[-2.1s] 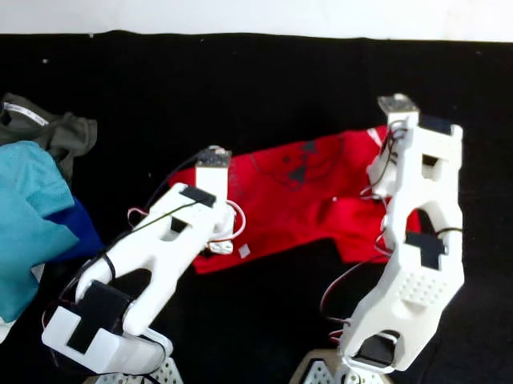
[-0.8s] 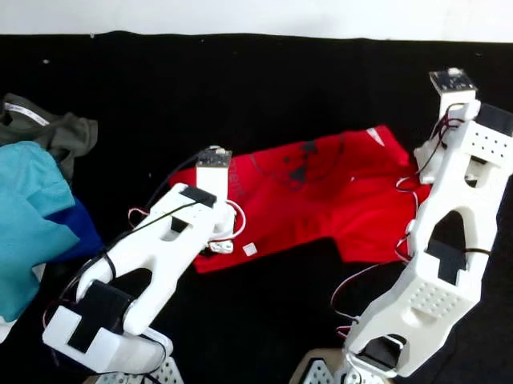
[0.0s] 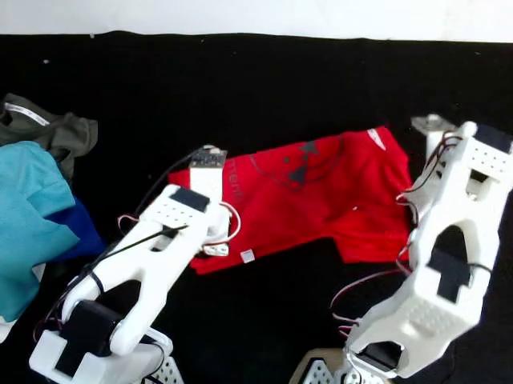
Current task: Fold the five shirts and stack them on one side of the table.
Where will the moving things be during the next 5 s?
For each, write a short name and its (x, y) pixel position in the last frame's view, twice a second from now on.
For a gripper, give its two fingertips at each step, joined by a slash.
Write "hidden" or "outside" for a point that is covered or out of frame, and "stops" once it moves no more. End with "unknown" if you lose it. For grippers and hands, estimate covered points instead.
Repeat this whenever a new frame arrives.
right gripper: (420, 218)/(428, 221) (366, 185)/(374, 185) (361, 220)/(369, 220) (396, 204)/(404, 204) (380, 156)/(388, 157) (388, 147)/(397, 148) (395, 138)/(405, 139) (394, 166)/(411, 166) (387, 218)/(415, 216) (386, 247)/(415, 245) (394, 244)/(411, 242)

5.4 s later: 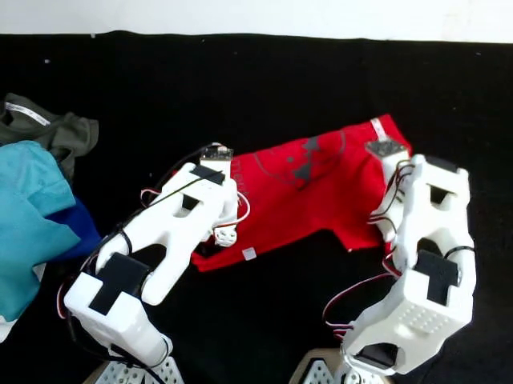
red shirt: (306, 193) (294, 185) stops
right gripper: (400, 242)/(408, 240) (407, 173)/(415, 171) (388, 141)/(397, 141) (399, 122)/(409, 122) (379, 134)/(390, 134) (360, 147)/(371, 146) (361, 151)/(371, 149) (375, 149)/(385, 148) (390, 146)/(398, 146) (385, 131)/(397, 131) (373, 153)/(382, 152)

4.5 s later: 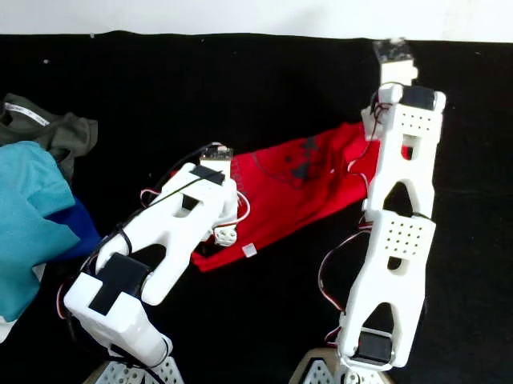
red shirt: (292, 186) (292, 186) (292, 186) (291, 186) (291, 186) (291, 186) (291, 186) (275, 190) (248, 194) (264, 191) (300, 184)
left gripper: (195, 252)/(187, 243) (195, 252)/(187, 243) (195, 252)/(187, 243) (194, 247)/(182, 239) (188, 220)/(157, 219) (194, 220)/(160, 219) (202, 225)/(168, 222) (179, 219)/(161, 215) (149, 206)/(142, 203) (214, 193)/(207, 190) (317, 181)/(310, 177)
right gripper: (385, 131)/(397, 131) (373, 153)/(382, 152) (354, 168)/(362, 167) (334, 158)/(343, 157) (375, 122)/(387, 121) (390, 138)/(415, 136) (399, 170)/(436, 166) (402, 199)/(441, 196) (398, 234)/(431, 237) (399, 257)/(428, 263) (406, 265)/(434, 271)

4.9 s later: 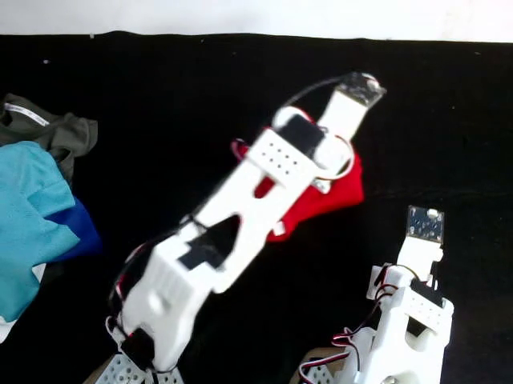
left gripper: (313, 183)/(307, 179) (331, 174)/(323, 170) (281, 173)/(273, 169) (309, 195)/(302, 190) (322, 202)/(314, 197) (317, 198)/(310, 193) (326, 206)/(319, 201) (288, 185)/(281, 180) (285, 177)/(278, 173) (262, 181)/(254, 176) (227, 199)/(219, 195)
right gripper: (406, 265)/(434, 271) (406, 265)/(434, 271) (406, 265)/(434, 271) (406, 265)/(434, 271) (406, 265)/(434, 271) (406, 265)/(434, 271) (406, 265)/(434, 271) (406, 265)/(434, 271) (406, 265)/(434, 271) (406, 265)/(434, 271) (412, 238)/(443, 242)

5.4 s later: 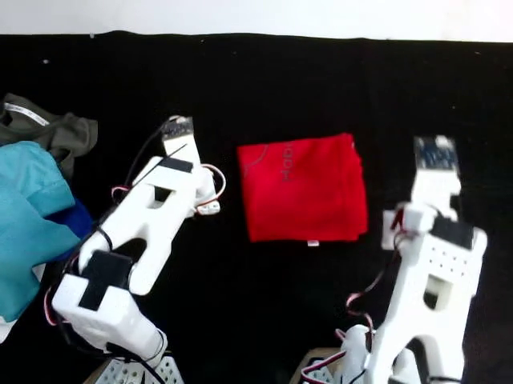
red shirt: (304, 190) (304, 190) (304, 190) (305, 187) (314, 181) (355, 162) (398, 156) (423, 152) stops
left gripper: (197, 219)/(189, 217) (198, 216)/(190, 214) (198, 216)/(190, 214) (198, 216)/(190, 214) (198, 216)/(190, 214) (198, 216)/(190, 214) (198, 216)/(190, 214) (198, 216)/(190, 214) (198, 216)/(190, 214) (198, 215)/(190, 213) (90, 194)/(75, 195)
right gripper: (420, 202)/(455, 203) (363, 172)/(395, 177) (338, 169)/(372, 172) (343, 173)/(359, 175) (355, 171)/(363, 172) (398, 156)/(407, 158) (434, 153)/(443, 155) (466, 147)/(478, 151) (487, 139)/(503, 145) (419, 112)/(446, 114) (340, 203)/(366, 196)

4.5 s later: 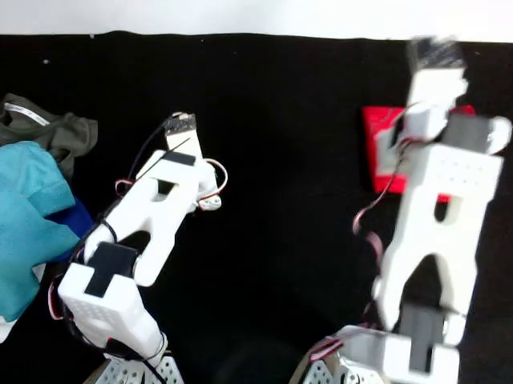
turquoise shirt: (24, 224) (24, 224) (24, 224) (24, 224) (24, 224) (25, 223) (43, 221) (108, 217) (115, 215) (121, 213) (123, 211)
left gripper: (198, 215)/(190, 213) (90, 194)/(75, 195) outside outside outside outside outside (71, 160)/(62, 163) (57, 198)/(48, 202) (53, 218)/(42, 223) (88, 167)/(68, 174)
right gripper: (419, 112)/(446, 114) (340, 203)/(366, 196) (330, 228)/(350, 219) (325, 243)/(341, 234) stops

